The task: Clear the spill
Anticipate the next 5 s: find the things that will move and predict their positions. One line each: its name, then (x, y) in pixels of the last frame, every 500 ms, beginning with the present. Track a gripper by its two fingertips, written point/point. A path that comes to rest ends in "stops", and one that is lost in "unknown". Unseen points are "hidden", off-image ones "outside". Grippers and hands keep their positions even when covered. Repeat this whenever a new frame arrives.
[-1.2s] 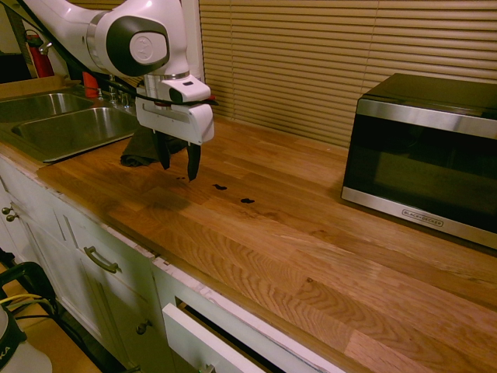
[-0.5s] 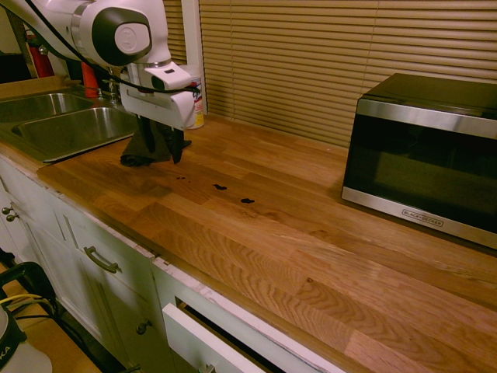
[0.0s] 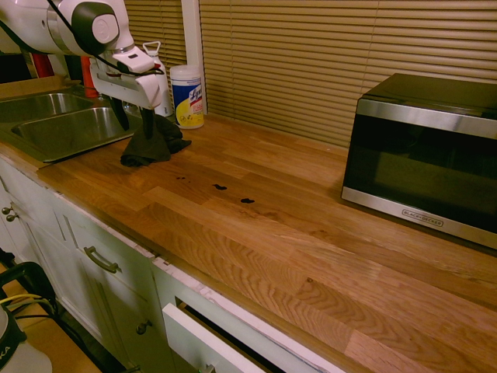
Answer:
dark cloth: (155, 143) (155, 143) (155, 143) (155, 144) (155, 145) (155, 146) (160, 152) (168, 161) (184, 169) (212, 184) (240, 201)
robot gripper: (126, 131)/(148, 140) (129, 132)/(150, 140) (137, 135)/(158, 141) (144, 139)/(164, 144) (150, 142)/(160, 145) (154, 145)/(159, 147) (160, 150)/(165, 151) (170, 157)/(175, 158) (187, 167)/(192, 169) (216, 185)/(221, 187) (248, 205)/(253, 208)

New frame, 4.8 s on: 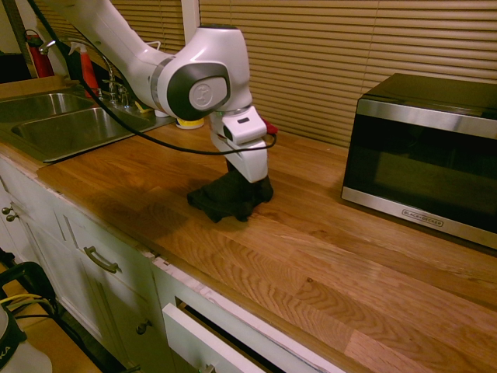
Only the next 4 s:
dark cloth: (231, 195) (250, 208) (244, 199) (208, 180) (178, 164) (157, 154) (140, 146) (129, 141) (127, 141)
robot gripper: (238, 197)/(242, 200) (261, 214)/(265, 218) (244, 202)/(248, 205) (202, 183)/(206, 186) (169, 166)/(173, 168) (147, 153)/(152, 155) (129, 144)/(133, 146) (114, 139)/(119, 140) (106, 131)/(119, 131)

